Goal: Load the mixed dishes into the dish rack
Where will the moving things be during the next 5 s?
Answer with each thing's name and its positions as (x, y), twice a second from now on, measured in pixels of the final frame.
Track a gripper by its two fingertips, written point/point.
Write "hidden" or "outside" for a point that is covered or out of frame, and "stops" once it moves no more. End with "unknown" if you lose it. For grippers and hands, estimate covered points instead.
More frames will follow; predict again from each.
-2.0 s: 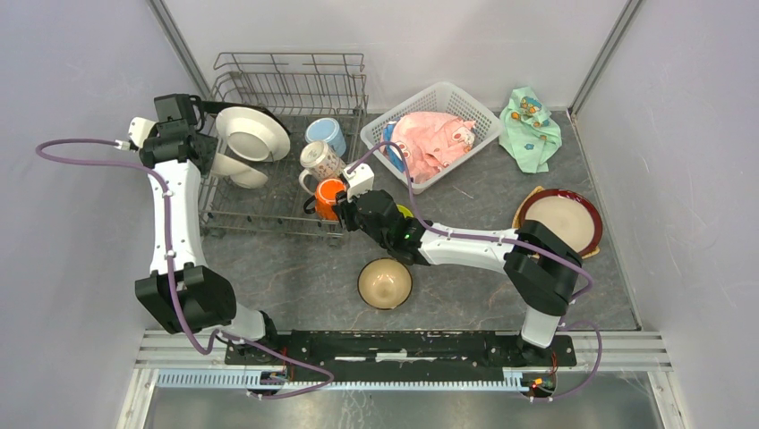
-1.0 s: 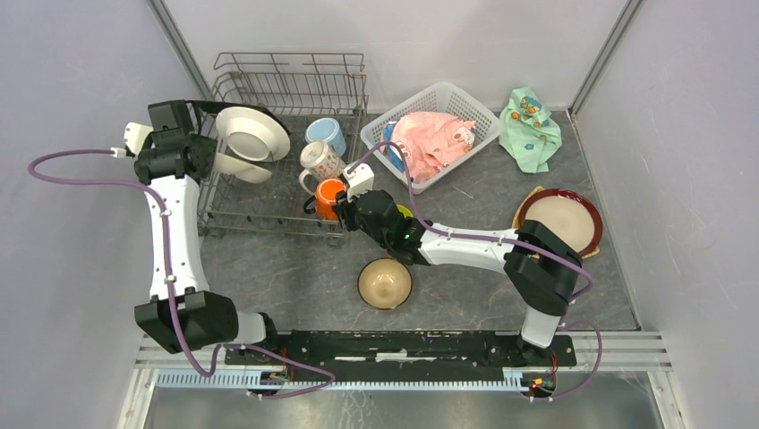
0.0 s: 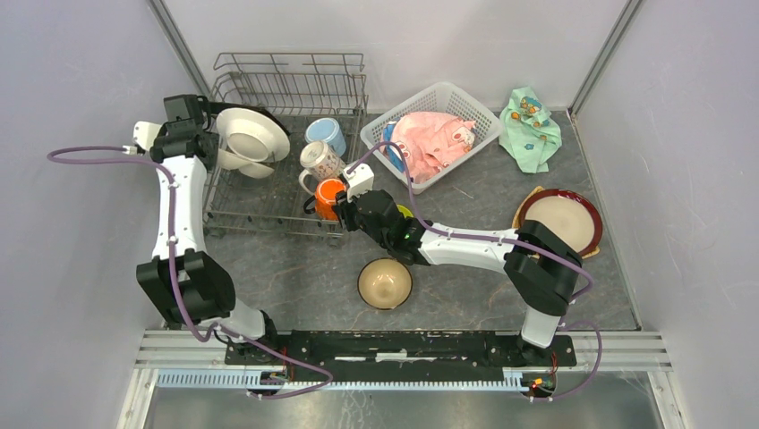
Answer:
cream dish: (236, 160) (234, 158) (233, 154) (236, 146) (239, 146) (242, 147) (236, 163) (234, 167) (235, 168) (236, 171) (233, 176)
left gripper: (215, 159)/(219, 150) (213, 156)/(218, 148) (213, 153)/(218, 145) (220, 152)/(225, 143) (226, 152)/(231, 143) (231, 152)/(237, 142) (230, 162)/(237, 152) (230, 166)/(237, 156) (230, 168)/(237, 159) (226, 171)/(232, 161) (216, 174)/(222, 165)
right gripper: (337, 209)/(343, 194) (336, 209)/(342, 193) (330, 206)/(336, 192) (281, 182)/(289, 169) (279, 180)/(286, 167) (278, 179)/(284, 165) (257, 183)/(260, 164) (252, 186)/(257, 168) (254, 185)/(261, 168) (274, 182)/(282, 164) (315, 178)/(331, 156)

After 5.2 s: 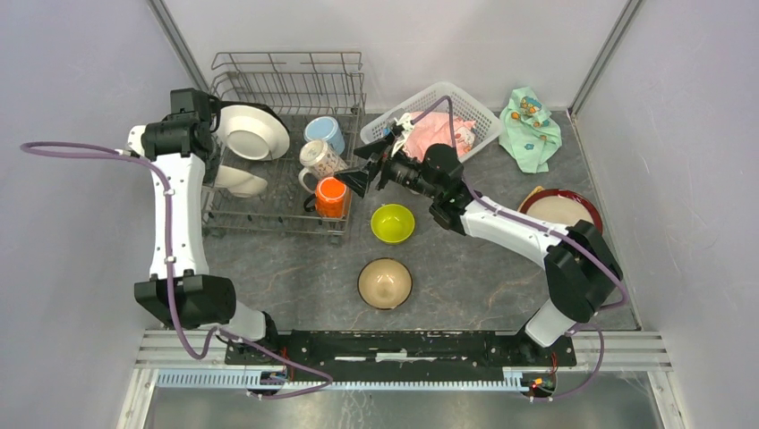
cream dish: (231, 179) (232, 175) (230, 171) (228, 169) (228, 165) (229, 162) (232, 160) (234, 163) (235, 166) (237, 166) (241, 167)
left gripper: (211, 175)/(217, 167) (212, 171)/(218, 163) (210, 166)/(216, 158) (208, 162)/(214, 154) (206, 161)/(213, 153) (206, 161)/(213, 152) (206, 160)/(213, 152) (210, 162)/(217, 154) (214, 165)/(221, 157) (220, 166)/(228, 158) (233, 167)/(241, 159)
right gripper: (336, 175)/(355, 152) (341, 182)/(362, 158) (345, 182)/(367, 157) (345, 176)/(367, 153) (349, 178)/(360, 148) (351, 180)/(356, 147) (345, 177)/(358, 149) stops

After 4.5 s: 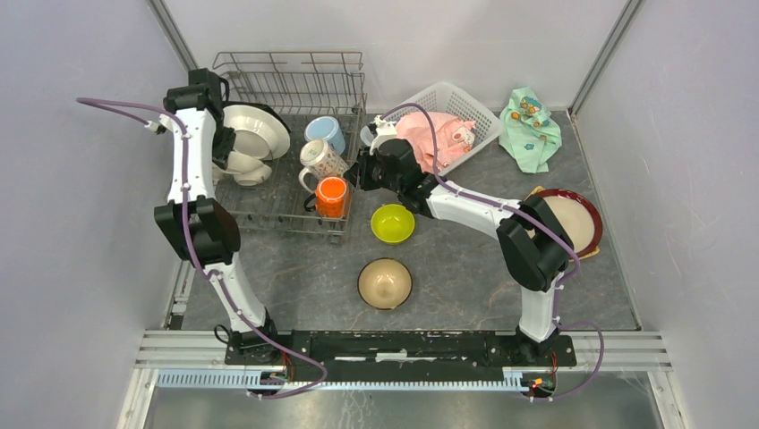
left gripper: (222, 166)/(229, 158) (235, 167)/(242, 160) (242, 167)/(250, 161) (262, 154)/(284, 135) (263, 105)/(288, 106) (264, 69)/(288, 92) (296, 141)/(319, 137) (283, 136)/(304, 130) (270, 125)/(292, 119) (263, 106)/(284, 109) (257, 72)/(279, 93)
right gripper: (344, 177)/(358, 152) (344, 177)/(358, 152) (344, 177)/(358, 152) (344, 178)/(358, 152) (352, 187)/(358, 154) (364, 199)/(361, 158) (384, 209)/(384, 165) (388, 206)/(387, 160) (395, 201)/(394, 156) (399, 196)/(397, 152) (400, 195)/(397, 150)

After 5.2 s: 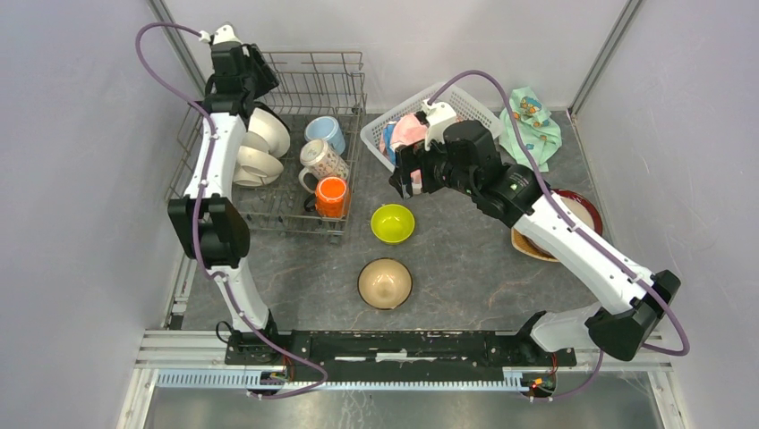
left gripper: (255, 51)/(277, 83) (232, 52)/(258, 84) (248, 63)/(275, 93) (257, 49)/(286, 82) (289, 91)/(316, 128) (296, 138)/(308, 180) (299, 153)/(308, 201) (302, 155)/(312, 205) (303, 149)/(315, 198) (305, 144)/(318, 190) (338, 136)/(350, 183)
right gripper: (400, 196)/(398, 150) (396, 193)/(396, 148) (394, 191)/(394, 145) (404, 195)/(403, 149) (455, 200)/(452, 164) (491, 231)/(490, 211) (504, 241)/(511, 227) (509, 242)/(523, 229) (511, 238)/(526, 225) (512, 235)/(530, 222) (509, 240)/(526, 228)

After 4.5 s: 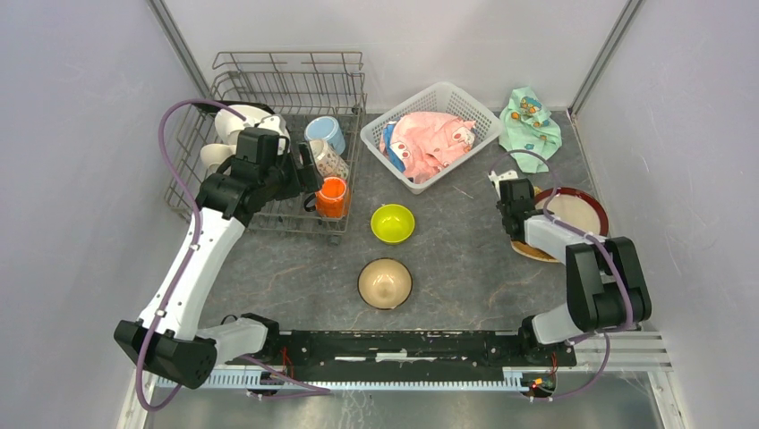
red-rimmed plate: (568, 222) (556, 224) (544, 227) (534, 229) (529, 228) (523, 228) (524, 231) (523, 225) (499, 204) (422, 149) (328, 157)
orange woven plate: (551, 228) (550, 230) (548, 232) (546, 234) (545, 235) stops
left gripper: (305, 143)/(318, 190) (341, 136)/(353, 182) (376, 128)/(388, 174) (415, 137)/(424, 178) (458, 174)/(460, 200) (501, 211)/(496, 223) (505, 215)/(499, 225) (504, 207)/(497, 217) (487, 186)/(480, 197) (412, 146)/(404, 156) (330, 159)/(321, 169)
right gripper: (512, 235)/(530, 222) (509, 240)/(526, 229) (505, 245)/(521, 236) (503, 250)/(518, 241) (504, 252)/(519, 243) (505, 254)/(519, 245) (508, 250)/(518, 229) (516, 243)/(514, 213) (517, 239)/(526, 204) stops

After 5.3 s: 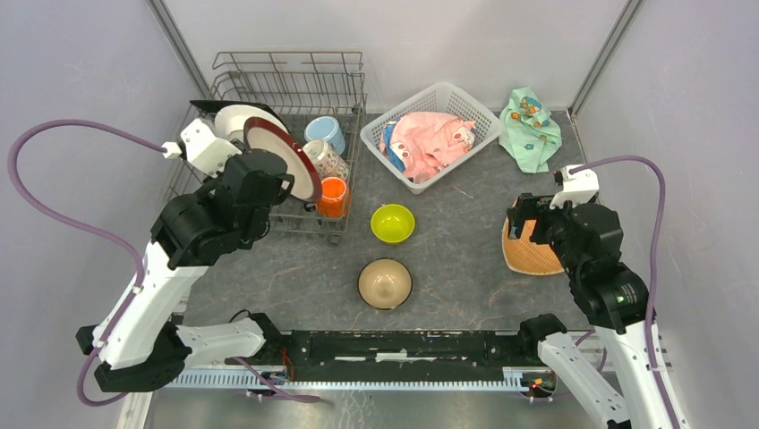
red-rimmed plate: (283, 161) (256, 173) (245, 174) (234, 174) (231, 175) (231, 176) (233, 178) stops
left gripper: (292, 178)/(282, 187) (262, 170)/(256, 179) (250, 168)/(245, 177) (238, 166)/(233, 176) (230, 166)/(225, 175) (225, 166)/(220, 175) (224, 166)/(219, 175) (235, 148)/(219, 156) (238, 125)/(218, 137) (273, 110)/(249, 145) (296, 128)/(272, 162)
right gripper: (511, 238)/(518, 201) (511, 238)/(518, 201) (515, 240)/(522, 202) (520, 241)/(526, 203) (521, 240)/(528, 202) (523, 239)/(531, 201) (527, 238)/(534, 198) (527, 235)/(534, 196) (516, 229)/(523, 189) (503, 253)/(507, 219) (499, 257)/(504, 236)

